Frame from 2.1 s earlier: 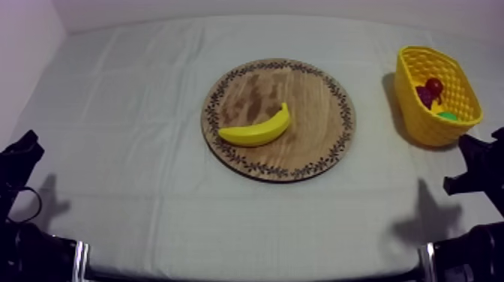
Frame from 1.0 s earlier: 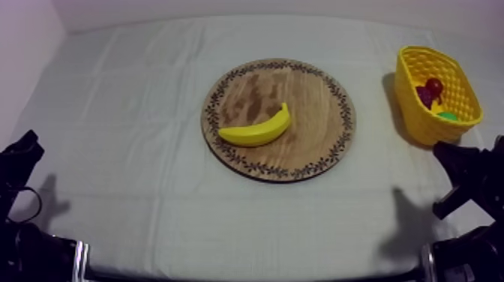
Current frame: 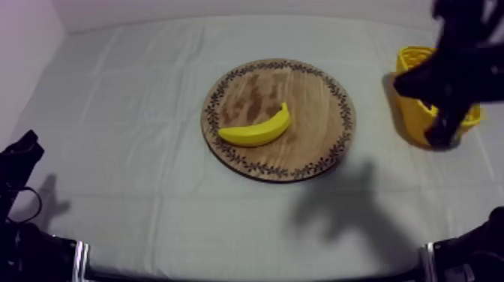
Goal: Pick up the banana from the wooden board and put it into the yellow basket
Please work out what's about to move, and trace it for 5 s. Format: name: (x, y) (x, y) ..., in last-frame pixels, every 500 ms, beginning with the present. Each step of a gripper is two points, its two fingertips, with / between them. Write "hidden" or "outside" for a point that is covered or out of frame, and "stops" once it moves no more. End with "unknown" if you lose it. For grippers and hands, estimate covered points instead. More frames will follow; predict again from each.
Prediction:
robot's right gripper: (401, 81)/(401, 81) (315, 40)/(316, 40) (268, 21)/(268, 21) (271, 25)/(271, 25) (260, 19)/(259, 17) (270, 44)/outside (274, 75)/(255, 9) (278, 117)/(260, 63) (266, 135)/(256, 88) (256, 141)/(248, 97) (259, 136)/(255, 108)

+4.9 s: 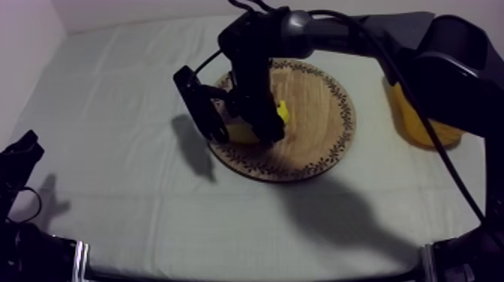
yellow banana: (256, 129) (254, 121) (260, 99) (276, 69) (291, 39) (338, 25) (404, 23) (450, 33) (464, 49) (454, 76) (442, 89)
robot's right gripper: (259, 138)/(254, 104) (260, 133)/(257, 116) (262, 104)/(259, 85) (277, 69)/(274, 47) (295, 49)/(296, 26) (330, 27)/(339, 10) (390, 23)/(403, 12) (442, 30)/(456, 24) (452, 45)/(466, 40) (438, 73)/(452, 69) (424, 97)/(451, 90)

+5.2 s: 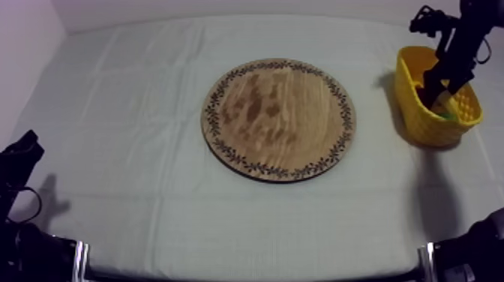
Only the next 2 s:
robot's right gripper: (421, 97)/(453, 89) (427, 81)/(461, 75) (442, 73)/(462, 69) (451, 79)/(462, 75) (455, 109)/(455, 108)

